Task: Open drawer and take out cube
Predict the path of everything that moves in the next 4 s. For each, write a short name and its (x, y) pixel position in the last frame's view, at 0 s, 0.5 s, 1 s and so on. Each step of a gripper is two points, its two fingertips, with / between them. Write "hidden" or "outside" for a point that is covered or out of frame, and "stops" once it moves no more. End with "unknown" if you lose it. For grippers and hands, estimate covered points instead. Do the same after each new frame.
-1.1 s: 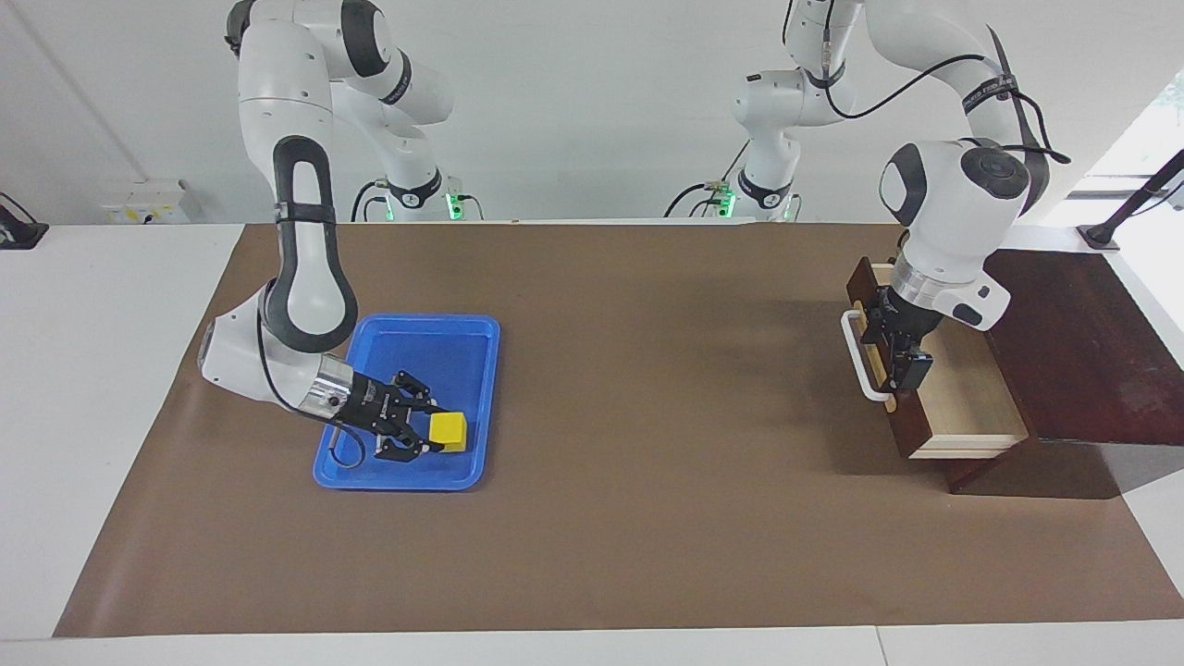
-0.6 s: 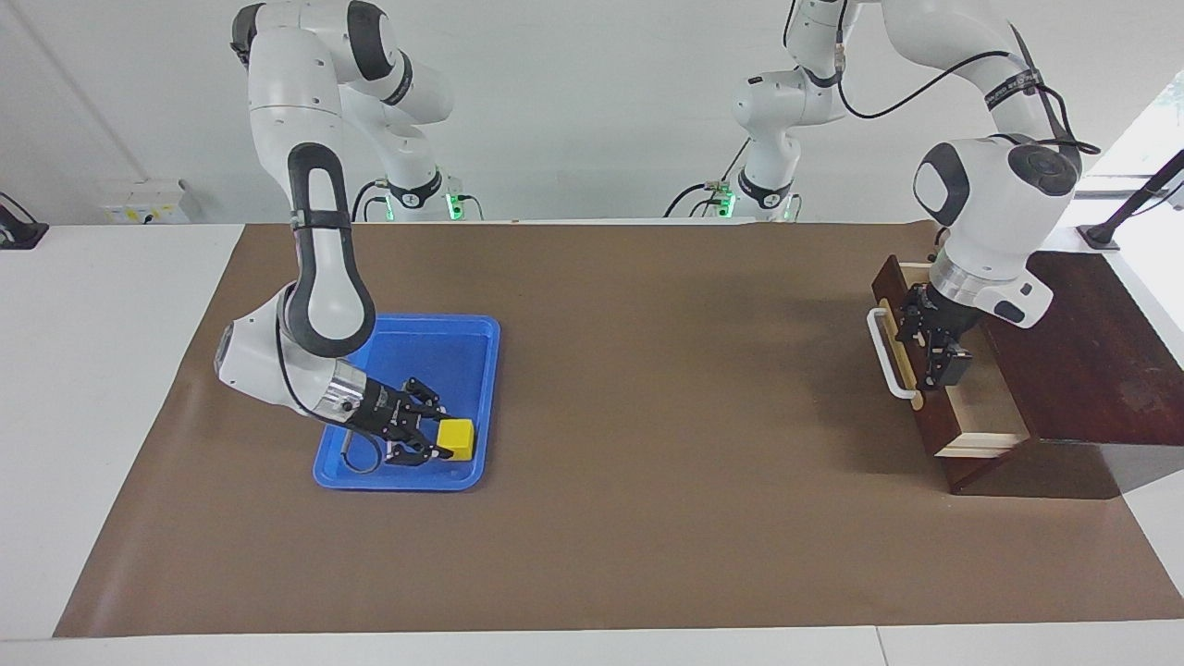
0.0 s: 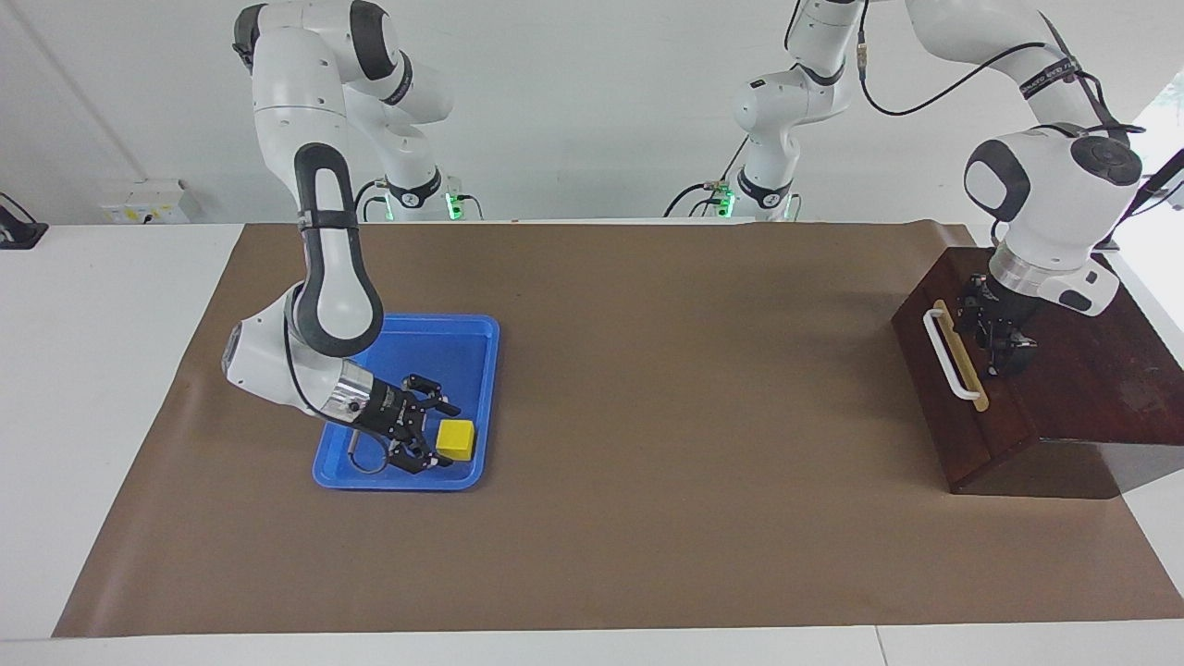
robot's left gripper: (990, 376)/(965, 332) (989, 374)/(966, 330) (978, 339)/(964, 293) (961, 293)/(978, 255) (939, 269)/(985, 245) (916, 261)/(968, 243) (889, 263)/(947, 252) (874, 263)/(933, 260) (873, 259)/(932, 256)
robot's right gripper: (458, 417)/(452, 462) (456, 420)/(445, 470) (430, 396)/(419, 447) (374, 318)/(393, 354) (294, 266)/(347, 274) (246, 250)/(319, 244) (248, 260)/(317, 254) stops

